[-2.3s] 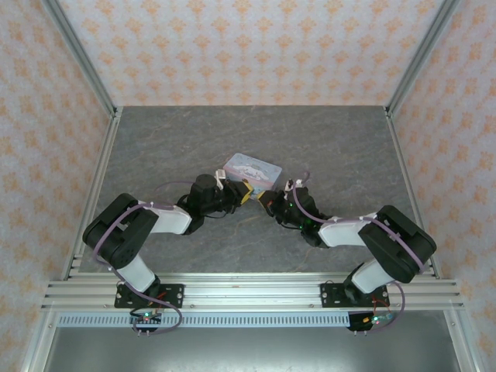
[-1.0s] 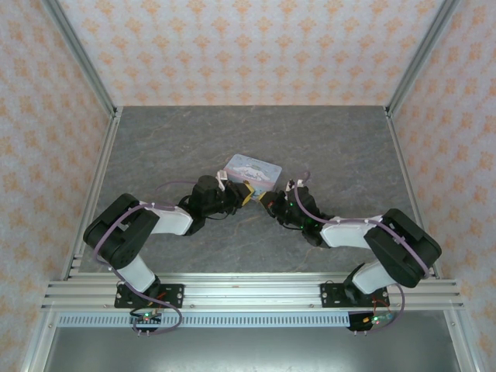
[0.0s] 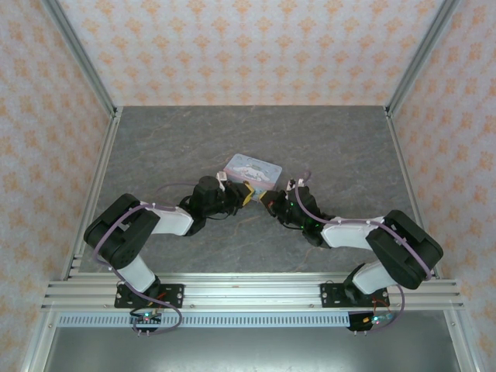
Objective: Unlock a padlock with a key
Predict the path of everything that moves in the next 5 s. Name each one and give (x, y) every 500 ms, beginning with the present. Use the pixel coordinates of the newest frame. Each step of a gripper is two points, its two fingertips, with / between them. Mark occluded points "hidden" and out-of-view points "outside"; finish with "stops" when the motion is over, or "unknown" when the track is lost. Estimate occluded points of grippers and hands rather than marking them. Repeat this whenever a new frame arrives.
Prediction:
small silver key: (261, 198) (259, 193) (258, 191) (256, 190) (255, 189) (254, 188) (257, 200) stops
robot's right gripper: (256, 199)/(256, 199) (255, 195)/(255, 195) (254, 193)/(254, 193) (252, 191)/(252, 191) (249, 190)/(249, 190) (248, 188)/(250, 192) (253, 184)/(262, 196) (257, 198)/(271, 196) (257, 213)/(265, 206) (254, 210)/(261, 203) (254, 209)/(261, 202)

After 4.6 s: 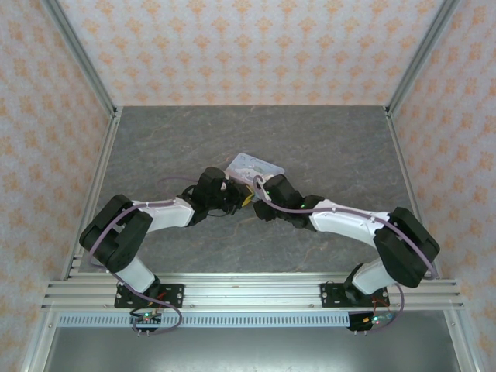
robot's right gripper: (253, 210)/(260, 203) (255, 207)/(263, 201) (253, 215)/(259, 208) (248, 211)/(254, 204) (251, 206)/(252, 205) (249, 208)/(254, 203) (251, 213)/(256, 207) (248, 210)/(252, 205) (248, 204)/(248, 204) (246, 206)/(246, 206) (245, 203)/(255, 199)

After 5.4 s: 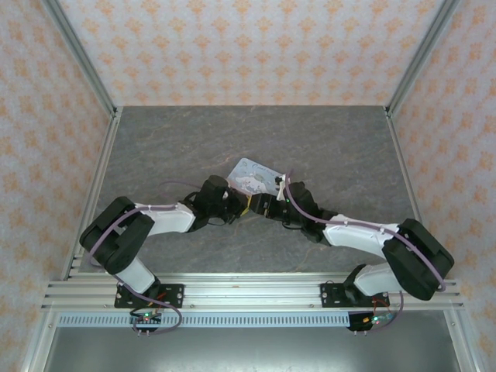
light blue cartoon tin box: (255, 184) (252, 180) (246, 178) (246, 177) (247, 177) (247, 177) (248, 177) (251, 178) (252, 178) stops
small blue padlock: (246, 204) (249, 208) hidden (253, 201) (252, 201) (252, 200) (254, 201) (259, 202) (261, 202) (263, 199) (268, 192)
small silver key: (253, 211) (254, 215) hidden (255, 210) (255, 210) (254, 210) (255, 211) (258, 212) (259, 212) (259, 209) (264, 202)
robot's left gripper: (256, 207)/(257, 206) (254, 218)/(262, 210) (240, 210)/(253, 198) (228, 195)/(243, 184) (222, 197)/(239, 188) (222, 197)/(240, 189) (221, 197)/(239, 189) (219, 189)/(239, 183) (221, 190)/(242, 187) (225, 190)/(246, 188) (229, 188)/(249, 186)
robot's right gripper: (245, 205)/(255, 204) (248, 199)/(257, 199) (251, 184)/(261, 184) (257, 202)/(266, 202) (251, 211)/(260, 210) (247, 206)/(255, 205) (250, 206)/(251, 206) (255, 207)/(255, 207) (256, 207)/(256, 207) (256, 206)/(256, 206) (263, 196)/(263, 196)

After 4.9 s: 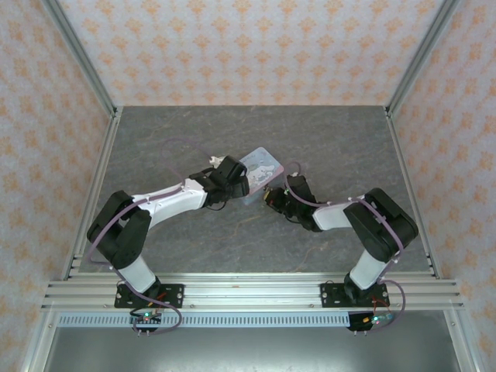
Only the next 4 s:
small blue padlock: (268, 195) (268, 184) (285, 184) (299, 183) (304, 184) stops
small silver key: (264, 204) (265, 195) (281, 193) (295, 192) (300, 192) stops
robot's left gripper: (228, 188)/(248, 186) (230, 188)/(249, 186) (230, 187)/(249, 185) (224, 188)/(245, 188) (209, 175)/(232, 173) (176, 169)/(204, 164) (130, 163)/(162, 155) (137, 180)/(166, 175) (153, 171)/(181, 171)
robot's right gripper: (262, 199)/(262, 199) (263, 188)/(263, 188) (277, 188)/(277, 188) (297, 186)/(297, 186) (302, 185)/(305, 187) (314, 172)/(330, 182) (347, 158)/(375, 166) (336, 173)/(364, 176) (331, 169)/(357, 170)

